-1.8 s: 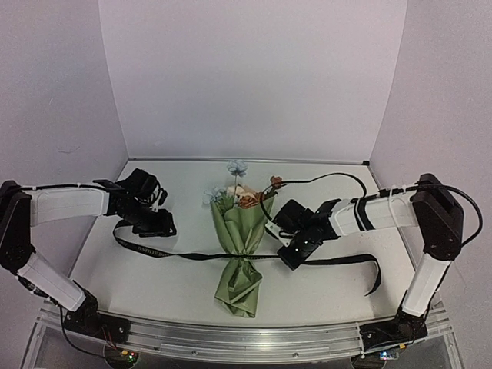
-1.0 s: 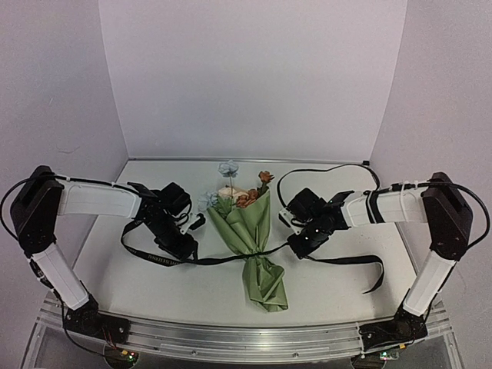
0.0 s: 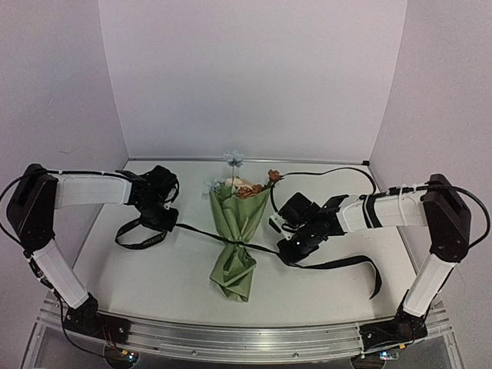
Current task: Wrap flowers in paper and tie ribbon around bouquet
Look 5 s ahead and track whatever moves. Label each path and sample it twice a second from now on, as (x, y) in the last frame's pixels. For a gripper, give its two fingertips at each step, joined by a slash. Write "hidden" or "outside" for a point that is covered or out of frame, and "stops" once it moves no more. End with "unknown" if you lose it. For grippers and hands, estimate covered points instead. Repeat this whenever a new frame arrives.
black printed ribbon: (248, 245) (254, 246) (259, 246) (261, 245) (262, 243) (261, 241) (261, 240) (260, 242) (258, 247) (253, 245) (250, 244)
left gripper: (169, 230)/(174, 227) (204, 222)/(207, 218) (230, 214)/(233, 211) (239, 214)/(241, 210) (250, 225)/(253, 220) (264, 234)/(268, 229) (276, 243)/(282, 237) (282, 248)/(284, 236) (279, 238)/(282, 234) (265, 234)/(268, 230) (259, 233)/(261, 229)
right gripper: (284, 261)/(288, 265) (281, 254)/(287, 258) (282, 258)/(290, 262) (291, 265)/(299, 270) (298, 241)/(303, 245) (292, 225)/(297, 228) (290, 215)/(294, 217) (288, 216)/(292, 219) (282, 221)/(285, 224) (268, 222)/(271, 225) (258, 221)/(261, 225)

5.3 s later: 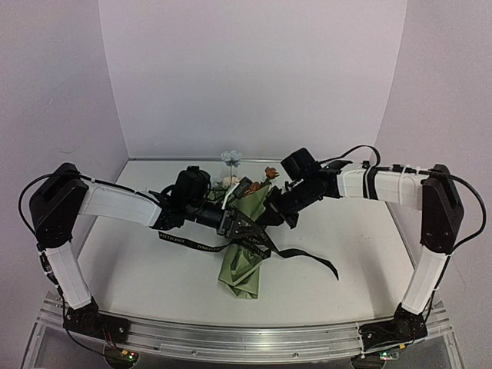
flower bouquet in green paper: (241, 228) (241, 228) (241, 228) (241, 228) (241, 228) (241, 228) (241, 228) (241, 228) (248, 226) (253, 225) (254, 225)
left gripper: (260, 233)/(262, 229) (262, 233)/(264, 229) (259, 234)/(262, 228) (253, 237)/(255, 229) (242, 238)/(245, 232) (234, 238)/(236, 231) (233, 239)/(235, 231) (231, 237)/(234, 230) (232, 241)/(236, 236) (239, 243)/(244, 238) (251, 238)/(255, 232)
right gripper: (257, 221)/(260, 224) (252, 218)/(255, 222) (253, 221)/(256, 224) (257, 225)/(264, 230) (265, 237)/(278, 243) (263, 241)/(273, 248) (264, 242)/(271, 248) (268, 235)/(272, 239) (262, 218)/(265, 221) (260, 206)/(263, 211) (267, 207)/(270, 212)

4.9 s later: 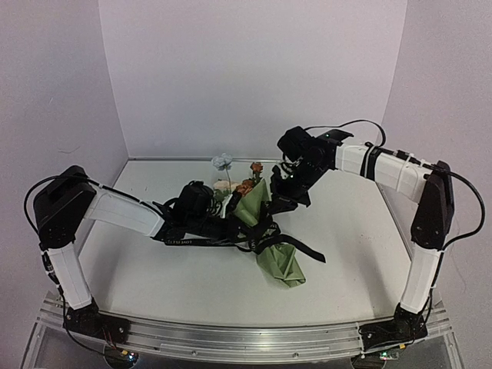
left gripper: (252, 238)/(255, 233) (249, 236)/(253, 229) (246, 233)/(251, 226) (256, 222)/(261, 216) (260, 226)/(264, 220) (254, 221)/(258, 215) (243, 213)/(247, 207) (242, 214)/(246, 209) (238, 217)/(242, 212) (232, 219)/(236, 213) (229, 218)/(233, 212)
right gripper: (267, 208)/(270, 212) (267, 207)/(270, 211) (267, 206)/(270, 210) (264, 204)/(268, 208) (261, 205)/(264, 209) (265, 211)/(270, 215) (272, 223)/(279, 228) (268, 248)/(277, 257) (264, 262)/(273, 273) (262, 252)/(274, 266) (270, 242)/(280, 252)

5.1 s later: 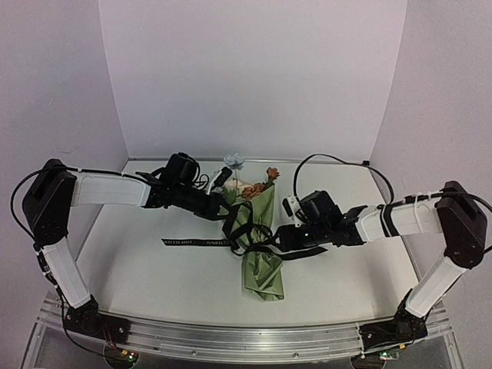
black printed ribbon: (244, 237) (243, 236) (242, 236) (241, 236) (241, 236) (242, 236) (243, 238) (243, 239) (247, 242) (250, 245) (250, 245)
left gripper: (228, 218)/(232, 211) (227, 217)/(231, 211) (225, 216)/(229, 210) (224, 215)/(227, 209) (222, 214)/(226, 208) (221, 214)/(224, 208) (219, 214)/(222, 208) (217, 215)/(221, 209) (216, 229)/(220, 224) (218, 242)/(222, 237) (217, 240)/(221, 235)
right gripper: (271, 241)/(281, 251) (260, 247)/(268, 255) (259, 247)/(266, 254) (258, 247)/(265, 254) (258, 248)/(266, 255) (265, 250)/(272, 257) (281, 252)/(287, 259) (297, 254)/(302, 261) (307, 261)/(315, 271) (294, 260)/(304, 271) (274, 251)/(284, 261)

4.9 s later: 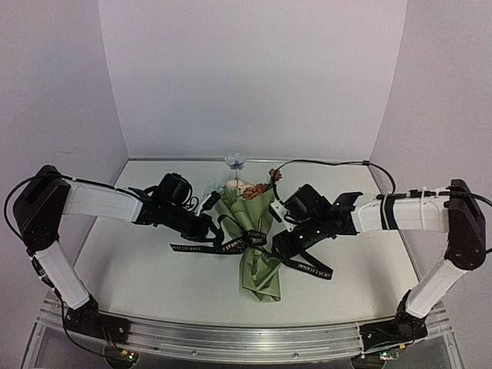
left gripper: (217, 241)/(221, 235) (217, 239)/(221, 234) (217, 238)/(221, 232) (224, 251)/(229, 247) (233, 269)/(238, 264) (233, 277)/(240, 272) (225, 260)/(233, 252) (228, 226)/(235, 220) (236, 233)/(244, 226) (240, 237)/(248, 230) (241, 235)/(248, 229)
right gripper: (273, 251)/(283, 261) (278, 254)/(286, 263) (283, 257)/(290, 265) (276, 250)/(282, 258) (266, 241)/(271, 249) (260, 236)/(265, 244) (261, 237)/(265, 245) (260, 234)/(265, 243) (258, 232)/(262, 240) stops

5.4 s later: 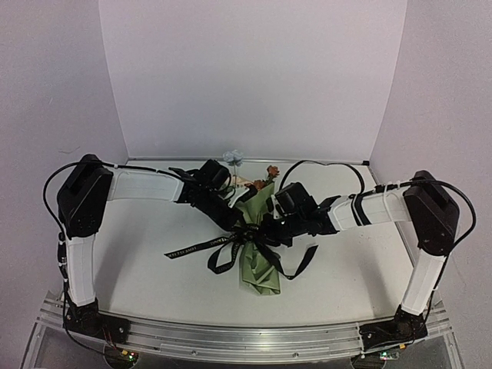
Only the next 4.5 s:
flower bouquet in green paper: (251, 226) (251, 226) (250, 225) (248, 218) stops
left gripper: (241, 231)/(246, 227) (241, 231)/(245, 227) (241, 230)/(246, 226) (244, 227)/(249, 223) (245, 229)/(251, 224) (248, 224)/(253, 218) (233, 211)/(238, 207) (223, 210)/(228, 207) (233, 219)/(238, 215) (239, 223)/(244, 218)
right gripper: (257, 230)/(261, 237) (254, 228)/(258, 234) (251, 228)/(255, 233) (251, 225)/(254, 230) (251, 224)/(254, 229) stops

